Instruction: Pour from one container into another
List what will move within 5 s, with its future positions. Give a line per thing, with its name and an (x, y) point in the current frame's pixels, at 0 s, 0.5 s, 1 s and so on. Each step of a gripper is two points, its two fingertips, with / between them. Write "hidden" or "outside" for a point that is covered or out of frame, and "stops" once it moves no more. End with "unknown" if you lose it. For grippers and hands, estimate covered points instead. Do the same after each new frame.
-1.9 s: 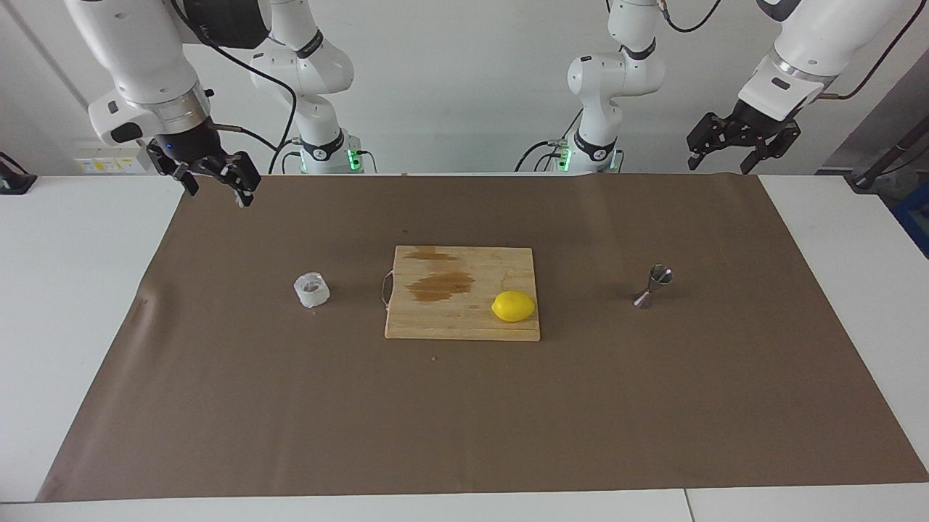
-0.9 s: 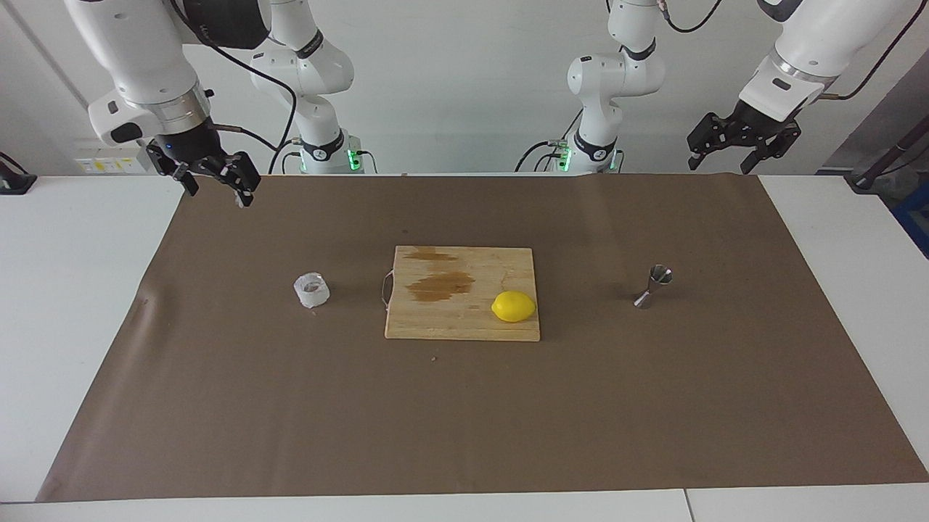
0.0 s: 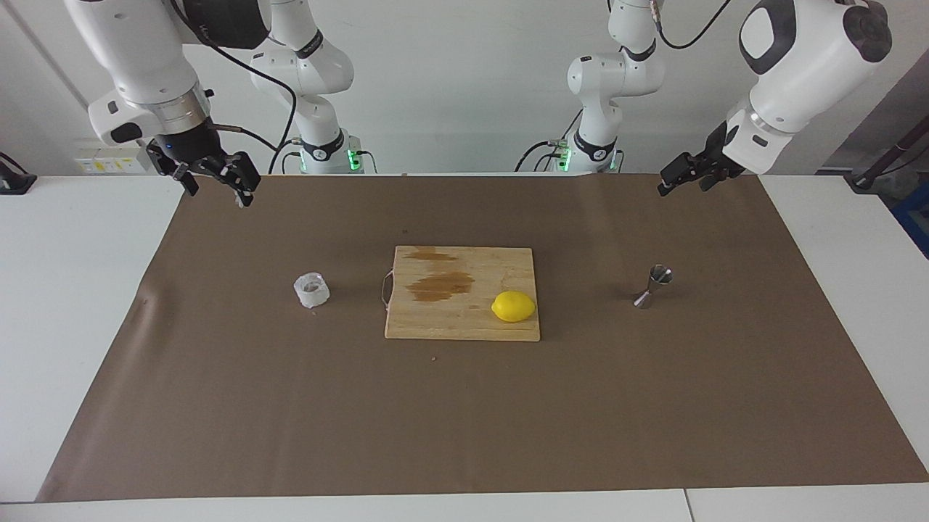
robot's left gripper: (665, 191)/(703, 187) (635, 214)/(657, 195) (638, 237)/(652, 209) (631, 248)/(645, 220) (647, 260)/(658, 230) (666, 288)/(669, 255) (663, 292)/(667, 259) (664, 294)/(669, 261) (664, 293)/(670, 261) (659, 291)/(664, 265) (657, 289)/(661, 267)

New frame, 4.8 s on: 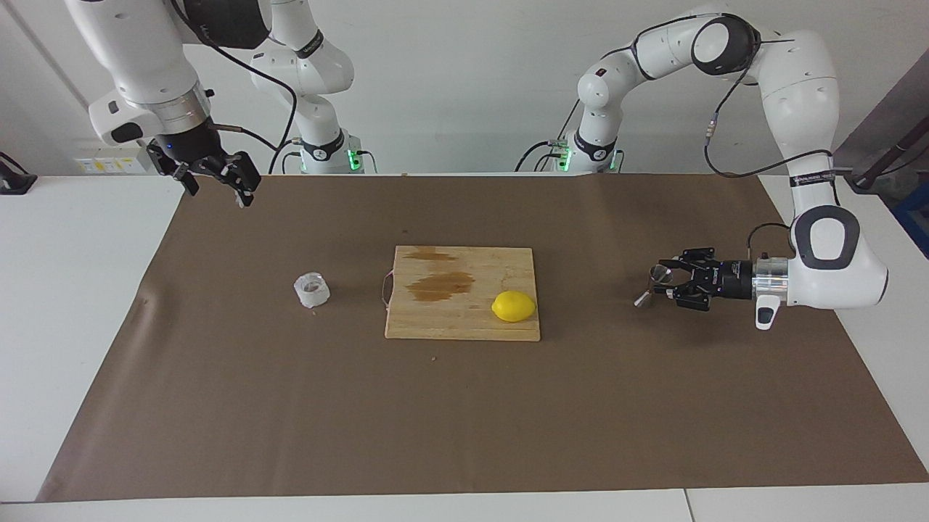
metal jigger: (652, 286) (652, 286) (652, 286) (633, 284) (596, 279) (549, 276) (476, 283) (447, 283) stops
robot's left gripper: (658, 290)/(662, 266) (657, 288)/(661, 268) (657, 287)/(660, 270) (643, 285)/(647, 268) (593, 271)/(598, 254) (531, 275)/(535, 256) (472, 282)/(474, 261) (448, 284)/(446, 264) (451, 286)/(449, 267) (455, 289)/(452, 259) (463, 239)/(474, 209)

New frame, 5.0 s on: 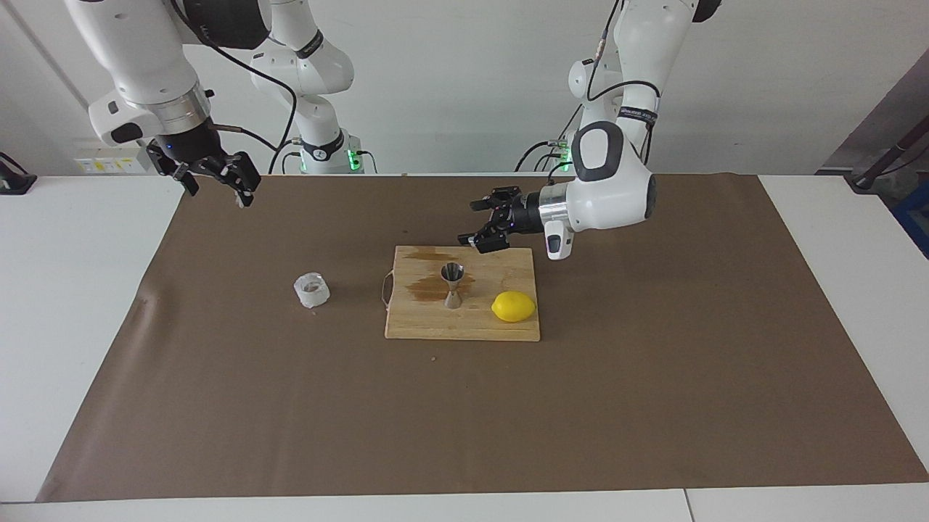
robot's left gripper: (460, 241)/(470, 210) (514, 227)/(534, 202) (535, 209)/(565, 191) (553, 196)/(593, 189) (599, 201)/(640, 196) (665, 197)/(708, 194) (675, 169)/(722, 166) stops
robot's right gripper: (196, 191)/(247, 201) (196, 191)/(247, 201) (196, 191)/(247, 201) (196, 191)/(247, 201) (196, 191)/(247, 201) (196, 191)/(247, 201) (196, 191)/(247, 201) (196, 191)/(248, 201) (212, 205)/(266, 201) (227, 230)/(274, 205) (253, 259)/(279, 224)

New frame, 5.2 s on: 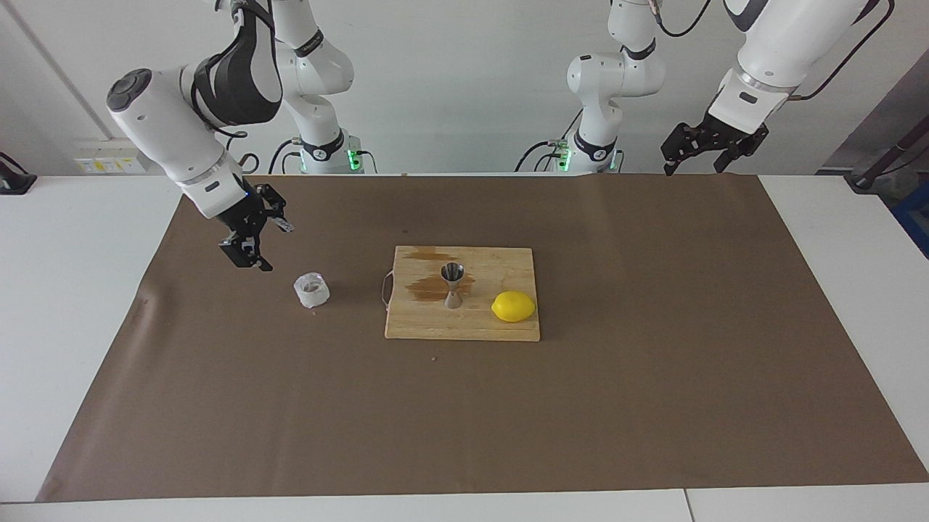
small clear glass cup: (311, 290) (311, 290) (311, 290) (311, 290) (311, 290) (311, 290) (322, 289) (351, 286) (388, 279) (418, 271) (428, 268)
robot's left gripper: (672, 171)/(718, 168) (677, 187)/(723, 183) stops
robot's right gripper: (269, 268)/(288, 232) (281, 298)/(288, 263) (299, 299)/(301, 265) (301, 296)/(301, 263) (313, 306)/(313, 274) (318, 306)/(319, 286) (323, 307)/(326, 289) (360, 304)/(364, 285) (396, 296)/(400, 277) (416, 289)/(419, 271) (423, 286)/(425, 269)

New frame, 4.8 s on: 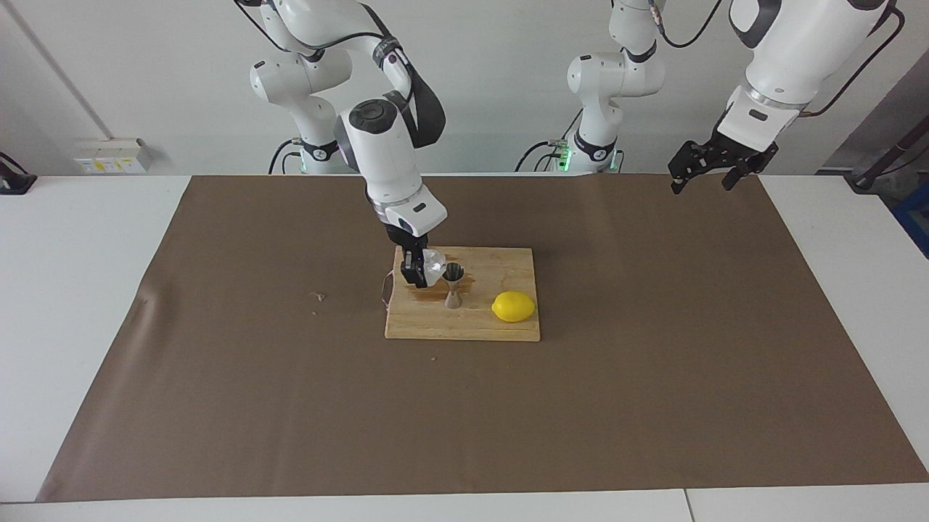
small clear glass cup: (427, 268) (431, 267) (430, 270) (432, 270) (436, 268) (437, 267) (440, 264) (410, 276) (363, 289) (330, 297) (315, 295)
robot's right gripper: (422, 286)/(425, 269) (426, 285)/(426, 268) (425, 286)/(422, 271) (428, 286)/(423, 271) (432, 284)/(426, 270) (433, 283)/(430, 269) (436, 281)/(435, 266) (406, 295)/(406, 278) (363, 308)/(364, 289) (331, 315)/(333, 297) (313, 308)/(315, 291)

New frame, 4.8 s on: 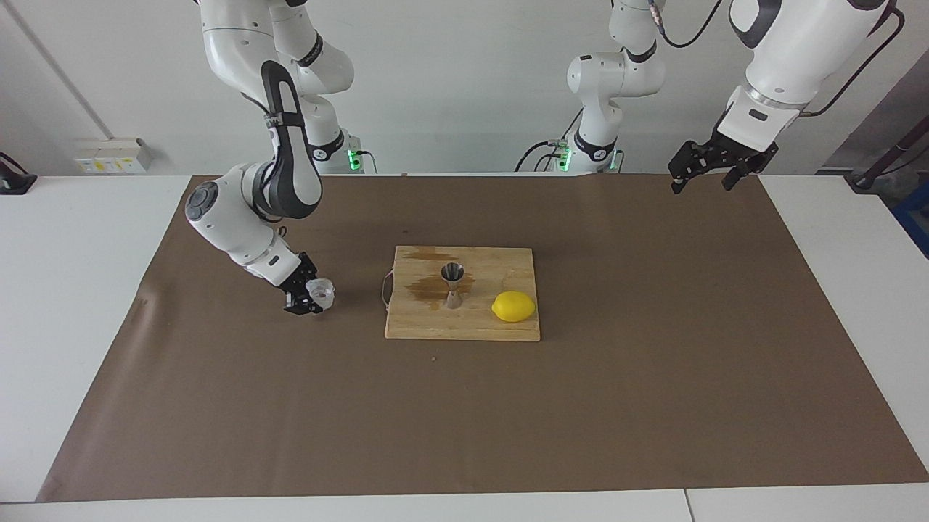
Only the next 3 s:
robot's right gripper: (319, 311)/(321, 293) (303, 311)/(308, 283) (276, 311)/(290, 277) (235, 316)/(271, 281) (235, 301)/(285, 277) (222, 246)/(276, 243) (217, 213)/(266, 222)

